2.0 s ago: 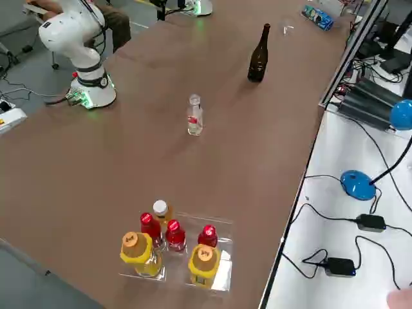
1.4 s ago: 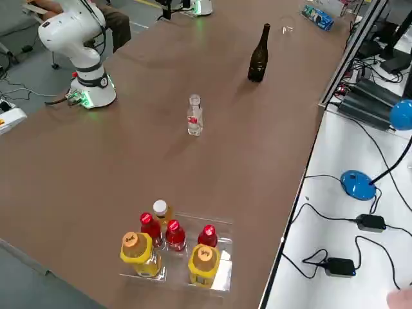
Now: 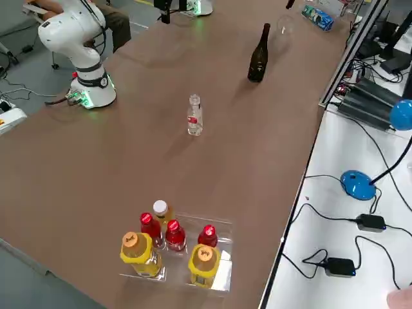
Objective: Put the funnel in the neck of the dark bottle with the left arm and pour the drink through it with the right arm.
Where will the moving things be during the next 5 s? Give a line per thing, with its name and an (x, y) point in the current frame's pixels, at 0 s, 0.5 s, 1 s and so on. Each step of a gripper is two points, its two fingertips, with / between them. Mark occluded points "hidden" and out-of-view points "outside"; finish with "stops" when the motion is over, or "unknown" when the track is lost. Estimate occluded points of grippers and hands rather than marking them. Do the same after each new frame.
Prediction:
left gripper: (167, 23)/(165, 12) (165, 21)/(163, 10) (163, 19)/(161, 9) (163, 19)/(161, 9) (162, 20)/(160, 10) (160, 23)/(158, 12) (158, 25)/(157, 14) (156, 34)/(154, 23) (155, 53)/(151, 42) (156, 74)/(151, 62) (171, 98)/(164, 87)
right gripper: (287, 8)/(286, 2) (288, 15)/(287, 10) (288, 21)/(287, 17) (288, 20)/(287, 18) (288, 20)/(287, 18) outside outside outside outside outside outside

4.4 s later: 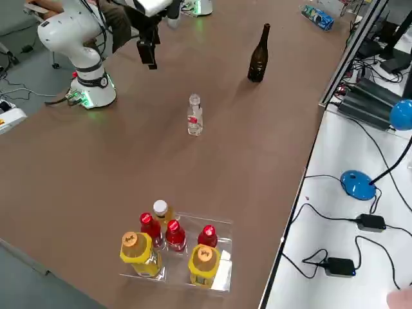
clear funnel: hidden hidden (270, 1) (270, 2) (271, 4) (271, 6) (271, 8) (270, 10) stops
left gripper: (153, 69)/(149, 57) (168, 93)/(162, 82) (183, 118)/(174, 107) (192, 129)/(182, 118) (197, 132)/(185, 120) (200, 133)/(187, 121) (202, 132)/(187, 121) (204, 130)/(188, 120) (205, 128)/(189, 120) (204, 125)/(190, 118) (204, 122)/(192, 116)

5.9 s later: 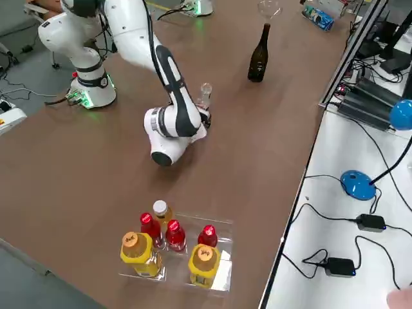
clear plastic bottle with red label: (202, 106) (207, 89) (215, 66) (230, 35) hidden hidden hidden hidden hidden hidden hidden
left gripper: (209, 117)/(196, 109) (212, 99)/(200, 90) (219, 77)/(208, 66) (232, 46)/(223, 35) outside outside outside outside outside outside outside
right gripper: outside outside outside (281, 9)/(278, 1) (273, 16)/(270, 9) (267, 22)/(263, 15) stops

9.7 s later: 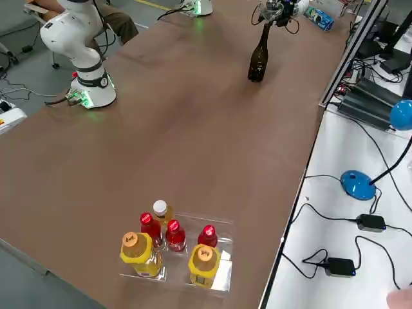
clear plastic bottle with red label: hidden hidden hidden (256, 1) (250, 18) (243, 38) (235, 58) (222, 76) (209, 95) (203, 105) (200, 109)
left gripper: outside outside outside (254, 3)/(250, 0) (249, 21)/(244, 15) (243, 44)/(237, 34) (237, 66)/(229, 54) (225, 86)/(216, 74) (214, 105)/(203, 95) (209, 116)/(197, 106) (207, 119)/(194, 111)

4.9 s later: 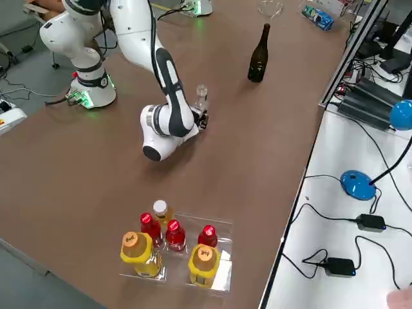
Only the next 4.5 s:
clear plastic bottle with red label: (201, 109) (198, 111) (196, 113) stops
left gripper: (207, 118)/(194, 111) (204, 121)/(192, 113) (204, 122)/(190, 114) (204, 123)/(189, 115) (202, 126)/(186, 117) (198, 130)/(183, 120) (194, 134)/(180, 123) (189, 132)/(176, 121) (184, 119)/(174, 108) (187, 78)/(180, 69)

